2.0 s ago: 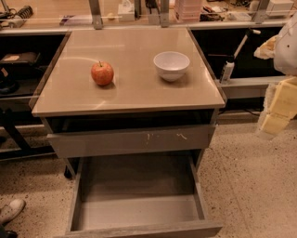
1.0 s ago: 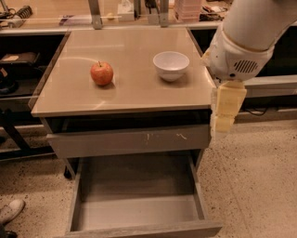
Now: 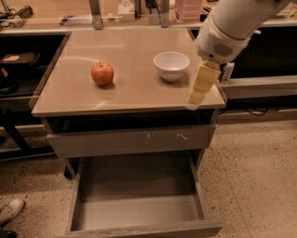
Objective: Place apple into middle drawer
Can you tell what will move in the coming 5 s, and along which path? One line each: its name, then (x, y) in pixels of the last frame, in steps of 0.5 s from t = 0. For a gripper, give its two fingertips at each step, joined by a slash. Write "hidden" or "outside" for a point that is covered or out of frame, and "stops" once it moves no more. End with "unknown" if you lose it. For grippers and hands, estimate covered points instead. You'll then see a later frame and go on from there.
robot gripper with yellow fingers: (192, 107)/(194, 45) (183, 100)/(184, 43) (174, 93)/(174, 40) (161, 88)/(163, 40) (148, 83)/(151, 39) (138, 79)/(138, 41) (123, 79)/(122, 44) (116, 82)/(115, 49) (109, 85)/(107, 55) (105, 87)/(103, 59) (105, 88)/(103, 61)

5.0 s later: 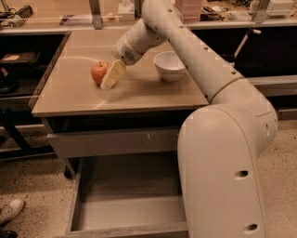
red apple: (102, 74) (102, 74) (102, 73) (102, 73) (102, 73) (108, 70) (121, 56) (133, 64) (136, 75) (134, 92) (132, 131)
robot gripper with yellow fingers: (105, 88)/(103, 61) (103, 87)/(101, 63) (100, 87)/(99, 65) (99, 86)/(98, 67) (99, 86)/(98, 68) (104, 83)/(104, 66) (115, 73)/(116, 54) (125, 82)/(128, 61) (126, 92)/(130, 72) (124, 109)/(128, 89) (121, 149)/(126, 127)

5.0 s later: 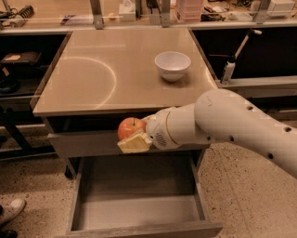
red apple: (132, 131) (128, 136) (117, 158) (108, 177) (106, 183) (104, 189) (103, 195) (105, 194) (109, 192) (113, 190) (115, 191)
robot gripper with yellow fingers: (121, 149)/(126, 127) (117, 154)/(123, 133) (105, 175)/(111, 155) (95, 192)/(102, 173) (93, 197)/(100, 179) (91, 202)/(98, 185) (91, 206)/(98, 192) (93, 205)/(100, 191) (97, 202)/(103, 189) (102, 198)/(108, 187) (104, 198)/(110, 188)

